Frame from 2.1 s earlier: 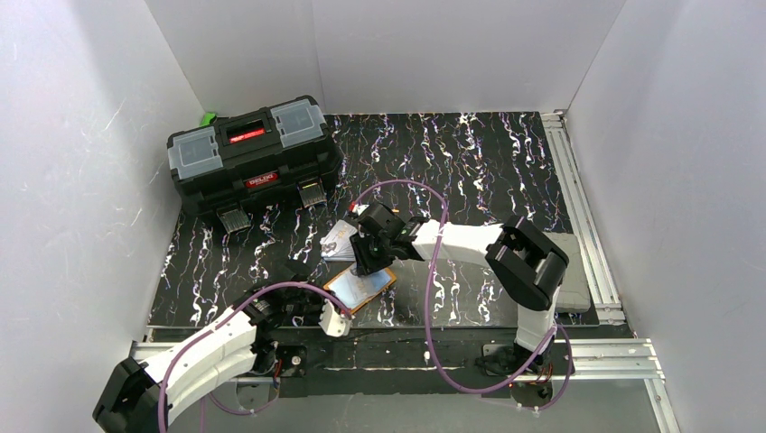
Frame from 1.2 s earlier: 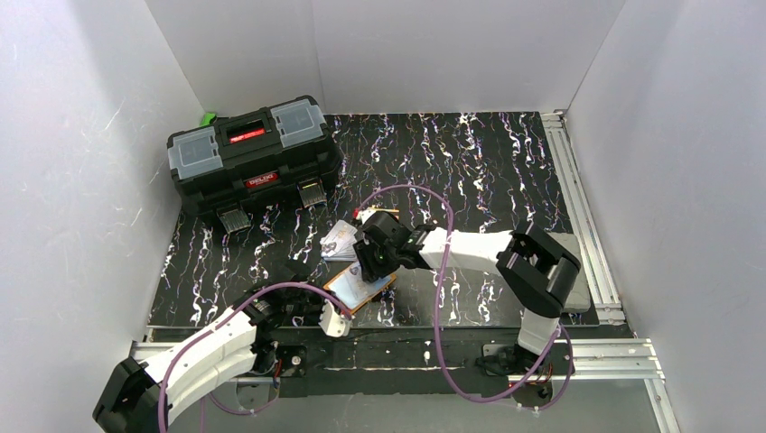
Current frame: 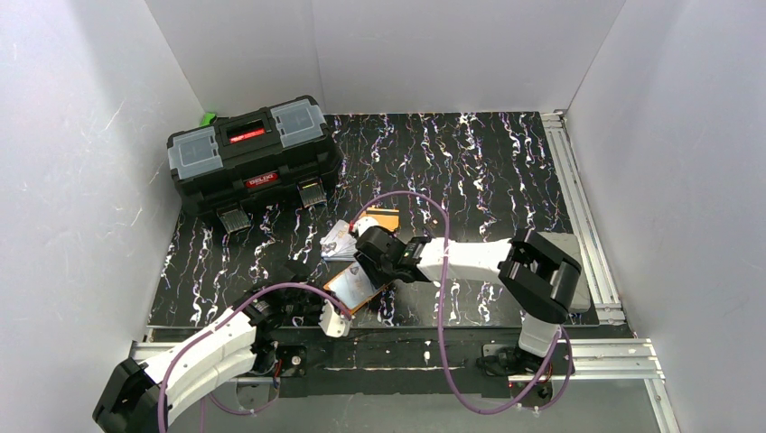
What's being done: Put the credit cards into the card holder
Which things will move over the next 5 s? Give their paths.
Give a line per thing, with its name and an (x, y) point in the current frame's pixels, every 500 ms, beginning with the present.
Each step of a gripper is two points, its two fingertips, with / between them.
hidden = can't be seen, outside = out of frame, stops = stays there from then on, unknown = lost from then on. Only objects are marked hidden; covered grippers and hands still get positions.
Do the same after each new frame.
robot's right gripper: (373, 277)/(386, 268) (383, 284)/(396, 274) (376, 294)/(387, 283) (370, 297)/(381, 285) (368, 300)/(378, 287) (368, 301)/(378, 287) (372, 291)/(382, 279) (374, 285)/(385, 273) (348, 257)/(360, 246) (344, 260)/(355, 250) (340, 267)/(349, 258)

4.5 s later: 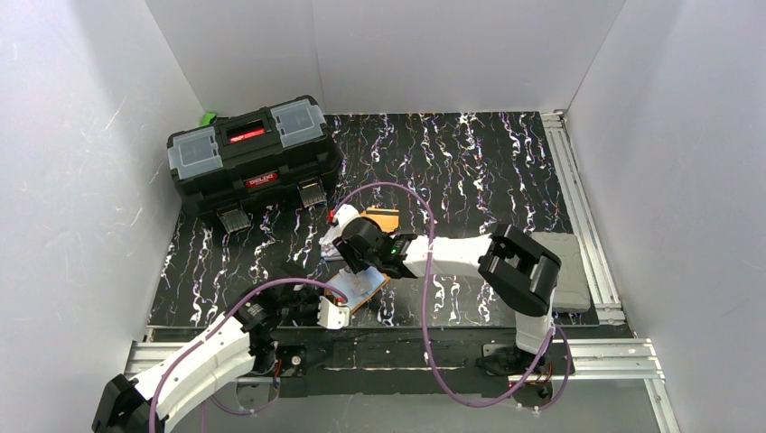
robot's right gripper: (347, 259)/(358, 249) (340, 266)/(350, 257) (341, 269)/(349, 262) (346, 273)/(354, 266) (333, 262)/(339, 257) (334, 269)/(338, 265) (334, 269)/(337, 265) (338, 274)/(341, 271) (347, 259)/(355, 253) (357, 262)/(366, 257) (361, 276)/(371, 270)

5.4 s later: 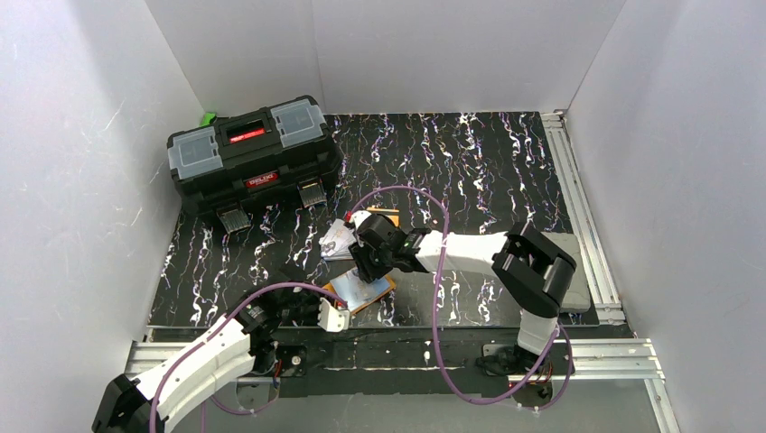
robot's left gripper: (336, 304)/(336, 304) (337, 303)/(337, 303) (337, 302)/(337, 302) (335, 278)/(335, 278) (339, 297)/(339, 297) (338, 297)/(338, 297) (342, 288)/(342, 288) (345, 282)/(345, 282) stops
robot's right gripper: (360, 277)/(370, 270) (359, 284)/(367, 275) (365, 282)/(373, 272) (367, 280)/(374, 271) (365, 268)/(373, 260) (354, 265)/(362, 258) (356, 259)/(363, 254) (370, 270)/(377, 265) (371, 267)/(378, 262) (373, 271)/(380, 266) (371, 277)/(378, 271)

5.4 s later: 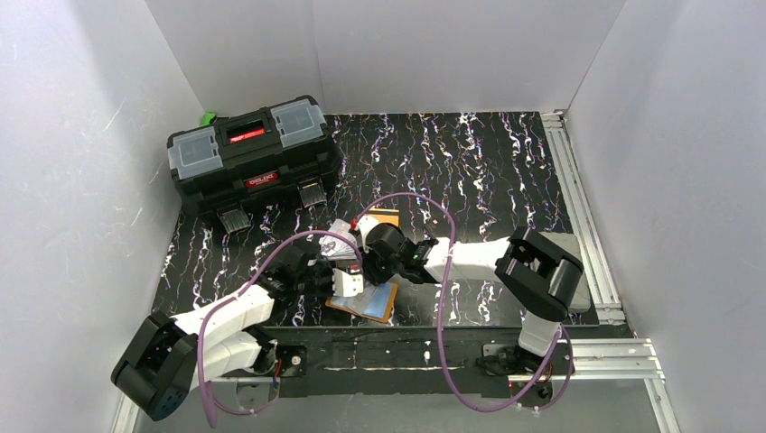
robot's right gripper: (364, 276)/(370, 271) (358, 276)/(364, 271) (372, 269)/(381, 263) (380, 285)/(388, 279) (377, 291)/(385, 283) (376, 292)/(385, 284) (380, 295)/(389, 287) (375, 291)/(385, 283) (370, 287)/(380, 278) (371, 288)/(381, 279) (388, 269)/(397, 265)

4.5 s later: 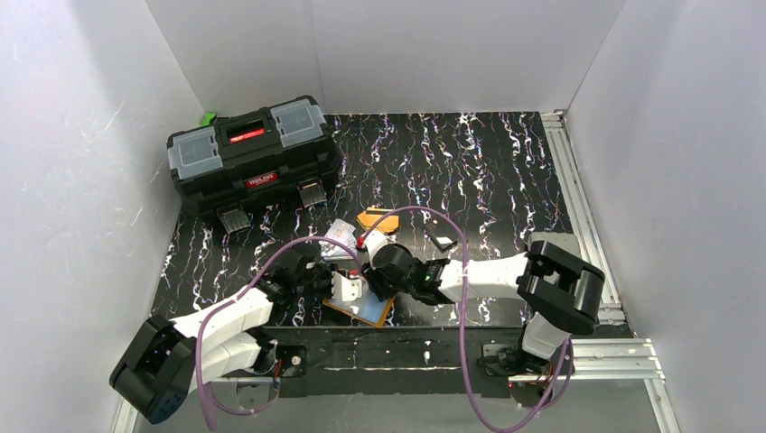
orange card holder with clear sleeves: (360, 300) (359, 299) (365, 300) (371, 303) (373, 304) (378, 296) (384, 285) (389, 280) (397, 283) stops
robot's left gripper: (345, 282)/(345, 282) (340, 287)/(340, 287) (344, 291)/(344, 291) (352, 292)/(352, 292) (350, 299)/(350, 299) (352, 304)/(352, 304) (356, 291)/(356, 291) (366, 277)/(366, 277) (377, 274)/(377, 274) (381, 282)/(381, 282) (375, 275)/(375, 275)
robot's right gripper: (370, 287)/(379, 278) (386, 267)/(396, 261) (388, 282)/(395, 279) (391, 288)/(398, 285) (397, 317)/(411, 307) (393, 307)/(405, 301) (406, 299)/(406, 299) (414, 272)/(414, 272) (414, 255)/(421, 254) (404, 279)/(415, 276) (402, 285)/(411, 282)

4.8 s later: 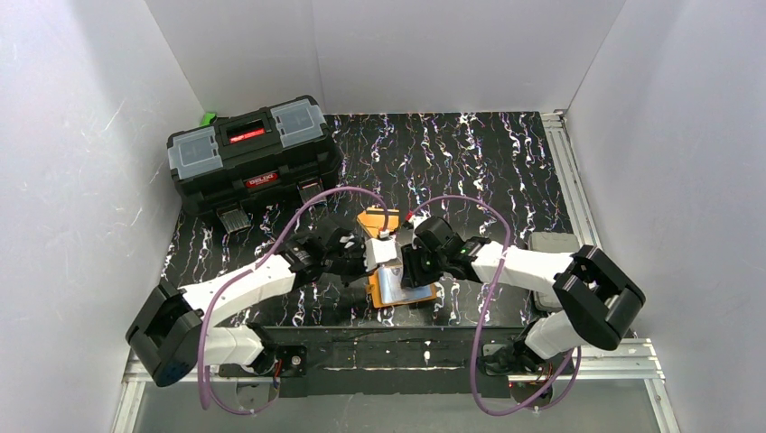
orange card holder with clear sleeves: (402, 285) (403, 285) (405, 286) (407, 286) (407, 286) (408, 285) (407, 285) (407, 285) (413, 283) stops
robot's left gripper: (376, 276)/(376, 276) (374, 287)/(374, 287) (372, 294)/(372, 294) (381, 288)/(381, 288) (384, 289)/(384, 289) (383, 292)/(383, 292) (380, 290)/(380, 290) (381, 295)/(381, 295) (390, 293)/(390, 293) stops
robot's right gripper: (401, 284)/(410, 282) (406, 273)/(415, 271) (404, 283)/(412, 281) (405, 282)/(414, 280) (401, 283)/(409, 282) (401, 281)/(408, 280) (399, 279)/(407, 278) (402, 275)/(409, 275) (404, 275)/(411, 274) (414, 266)/(421, 266) (407, 275)/(415, 274)

